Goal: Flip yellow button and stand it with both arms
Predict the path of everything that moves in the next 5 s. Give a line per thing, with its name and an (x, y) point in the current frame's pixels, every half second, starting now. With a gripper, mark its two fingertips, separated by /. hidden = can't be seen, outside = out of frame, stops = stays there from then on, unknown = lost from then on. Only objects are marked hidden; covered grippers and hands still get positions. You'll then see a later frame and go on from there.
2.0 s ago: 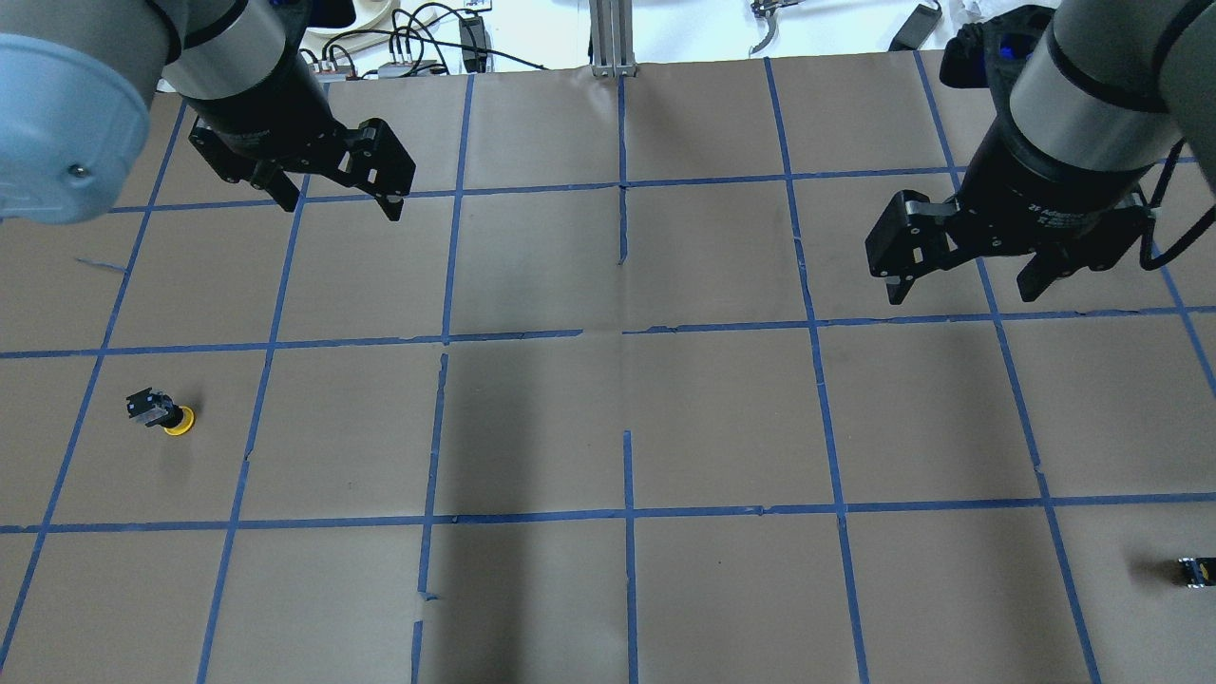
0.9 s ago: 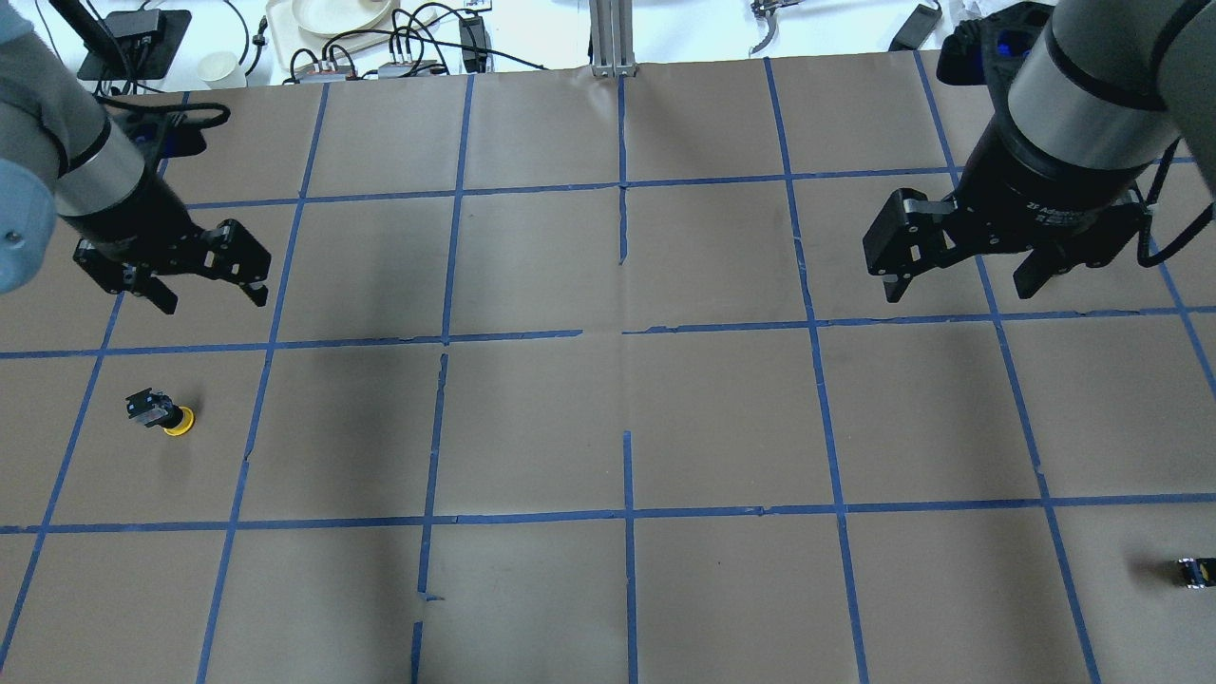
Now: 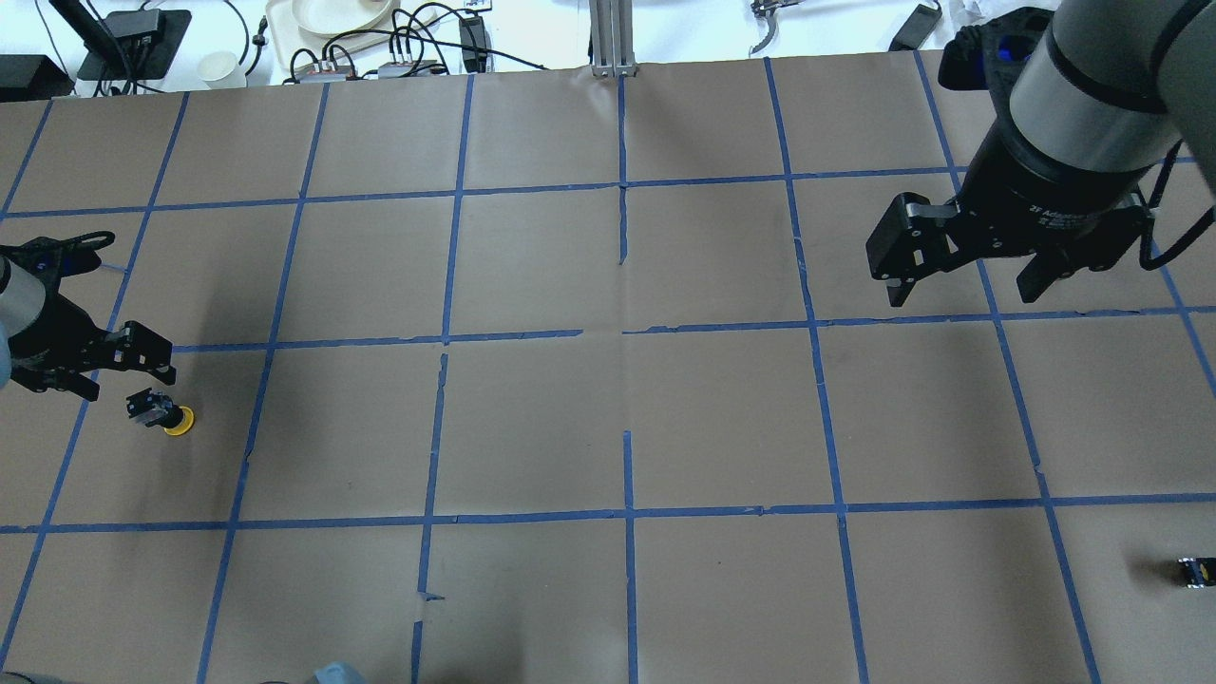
yellow push button: (160, 412) (160, 412) (165, 411) (171, 409) (177, 407) (331, 378) (502, 303) (635, 225) (719, 190) (747, 167) (754, 146)
robot's left gripper: (99, 394)/(170, 378) (114, 407)/(178, 391) (121, 411)/(180, 397) (131, 410)/(169, 401) (148, 399)/(177, 394) (294, 377)/(316, 368) (471, 315)/(482, 296) (610, 239)/(610, 209) (696, 209)/(691, 174) (723, 181)/(710, 141) (725, 174)/(712, 132)
robot's right gripper: (901, 296)/(1022, 293) (898, 296)/(1019, 292) (896, 293)/(1016, 289) (893, 294)/(1014, 292) (892, 295)/(1013, 294) (888, 288)/(1008, 291) (813, 248)/(918, 298) (778, 192)/(856, 278) (806, 129)/(859, 233) (817, 109)/(860, 218) (800, 91)/(834, 202)

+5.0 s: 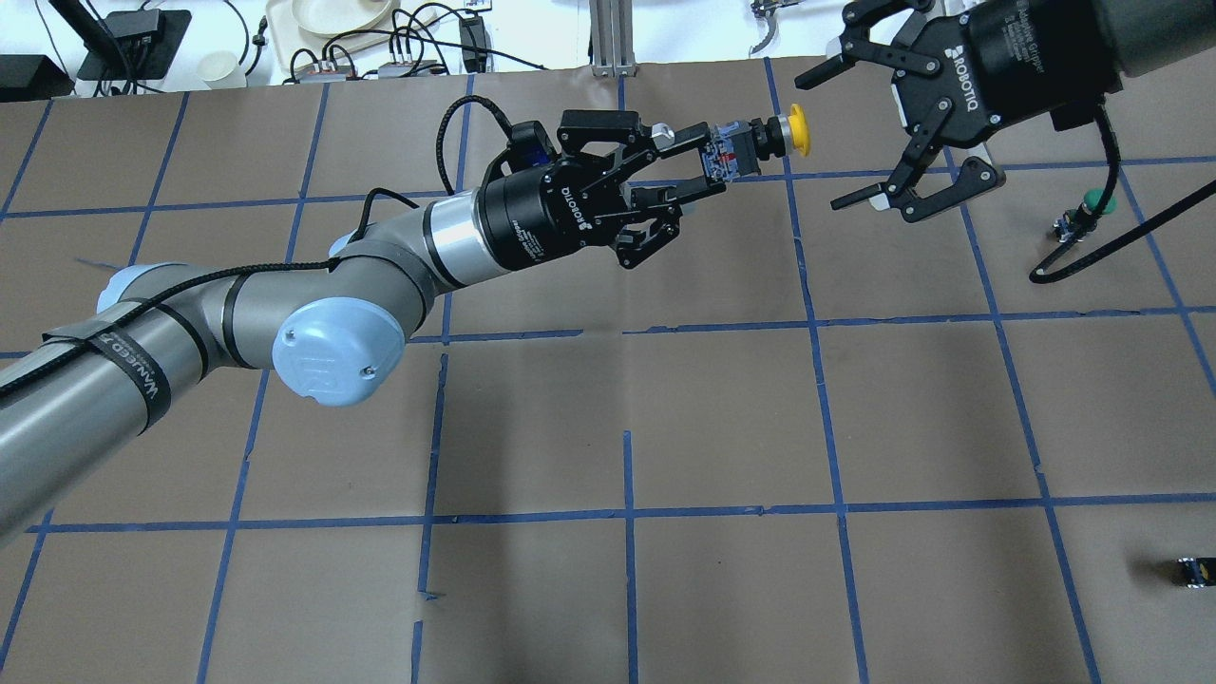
yellow push button: (754, 146) (754, 146) (754, 146) (754, 144) (752, 139) (752, 137) (773, 139) (868, 183) (962, 227) (1049, 268) (1124, 304)
robot's left gripper: (725, 174)/(712, 132) (726, 174)/(712, 133) (726, 175)/(713, 134) (726, 179)/(713, 137) (727, 178)/(714, 137) (722, 193)/(697, 114) (707, 193)/(698, 87) (630, 151)/(677, 51) (484, 178)/(563, 116) (324, 195)/(421, 183) (274, 207)/(374, 210)
robot's right gripper: (800, 91)/(834, 202) (787, 69)/(814, 179) (782, 76)/(804, 176) (775, 82)/(794, 172) (767, 99)/(777, 148) (771, 97)/(780, 145) (794, 97)/(806, 145) (852, 151)/(883, 186) (936, 212)/(974, 216) (1046, 250)/(1076, 238) (1151, 300)/(1172, 282)

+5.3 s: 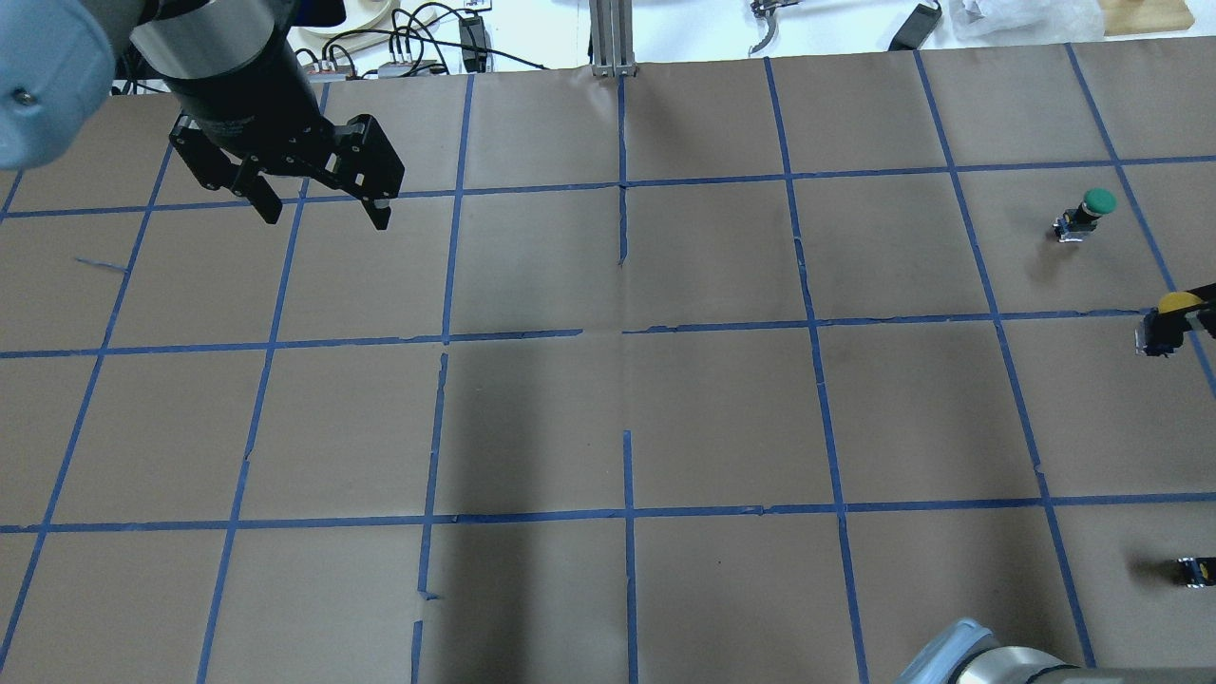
yellow push button: (1167, 325) (1165, 350) (1153, 378) (1153, 380) stops
robot's right gripper: (1177, 320)/(1194, 302) (1181, 351)/(1191, 332) (1174, 379)/(1181, 359) (1180, 387)/(1187, 368) (1175, 388)/(1182, 368) (1175, 386)/(1182, 366) (1174, 385)/(1182, 365) (1178, 385)/(1196, 351) (1206, 334)/outside (1067, 276)/(1163, 273) (877, 281)/(985, 293)

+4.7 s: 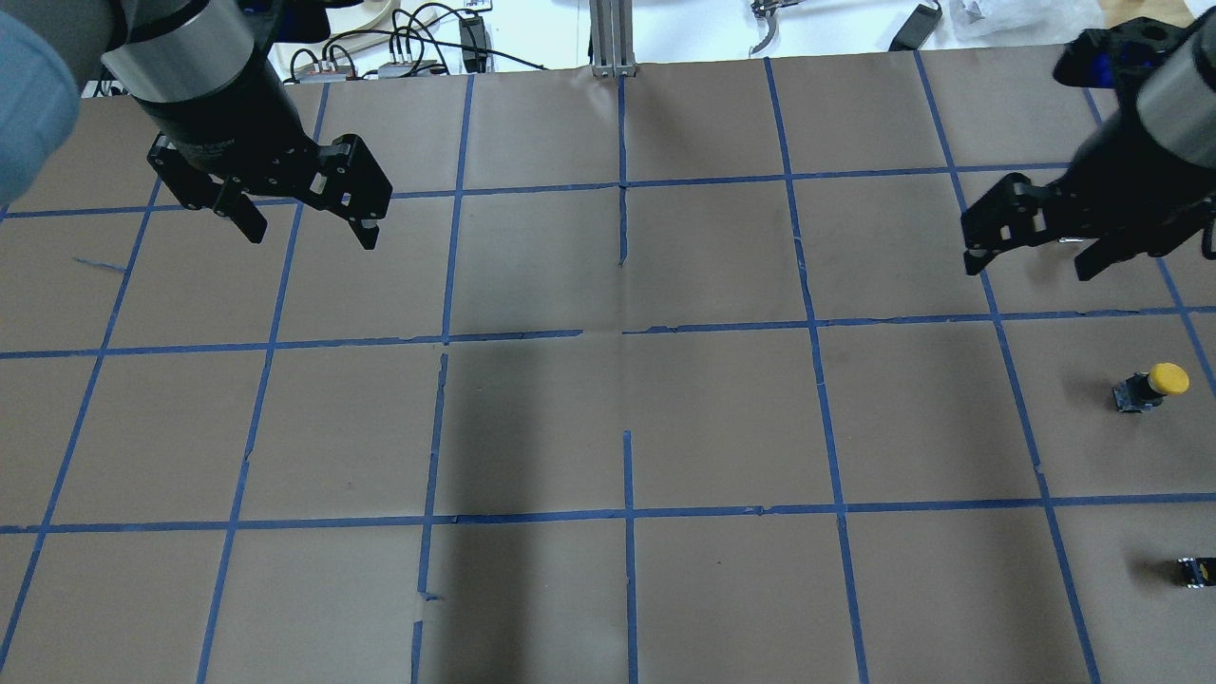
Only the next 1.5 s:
robot's right gripper: (977, 266)/(1081, 271) (849, 294)/(959, 306) (879, 272)/(992, 285) (893, 257)/(1007, 272)

